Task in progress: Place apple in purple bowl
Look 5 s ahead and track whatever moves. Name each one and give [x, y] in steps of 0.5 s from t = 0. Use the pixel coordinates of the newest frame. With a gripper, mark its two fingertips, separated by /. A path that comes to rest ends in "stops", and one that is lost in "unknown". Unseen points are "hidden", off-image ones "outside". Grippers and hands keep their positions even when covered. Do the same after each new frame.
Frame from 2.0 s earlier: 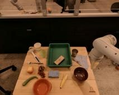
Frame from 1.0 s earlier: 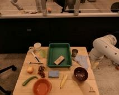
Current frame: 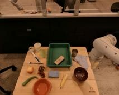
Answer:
robot's right gripper: [92, 69]/[89, 56] [92, 69]/[89, 56] [92, 69]/[89, 56] [92, 69]/[89, 56] [92, 69]/[89, 56] [92, 69]/[89, 56] [92, 69]/[89, 56] [92, 70]/[89, 56] [89, 72]/[84, 58] [85, 74]/[79, 61] [79, 76]/[72, 63]

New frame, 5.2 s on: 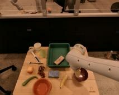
robot's right gripper: [78, 77]/[70, 64] [78, 77]/[70, 64] [75, 79]/[67, 65] [65, 80]/[55, 68] [53, 81]/[42, 70] [44, 81]/[32, 72] [39, 80]/[27, 73] [37, 79]/[26, 72] [37, 79]/[26, 72] [35, 79]/[24, 72] [32, 78]/[21, 71]

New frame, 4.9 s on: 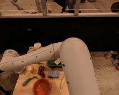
yellow-red apple: [30, 70] [30, 70] [30, 70] [30, 70] [30, 70] [30, 70] [30, 68] [33, 67] [38, 65] [38, 65] [39, 65]
robot's right gripper: [32, 78]/[21, 71] [31, 76]/[20, 70] [31, 75]/[21, 69] [31, 75]/[22, 69] [32, 74]/[24, 70] [29, 73]/[27, 72] [28, 72]/[27, 71] [31, 69]/[30, 69] [35, 68]/[34, 68] stops

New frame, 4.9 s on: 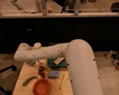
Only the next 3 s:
yellow-red apple: [38, 65] [45, 66] [56, 67] [63, 69] [65, 70] [66, 70] [67, 71]
robot's right gripper: [35, 68]/[34, 68] [42, 68]/[42, 68] [54, 69]/[54, 68] [60, 70]/[60, 70] [63, 72]/[63, 71] [63, 72]/[63, 71] [64, 71]/[64, 70]

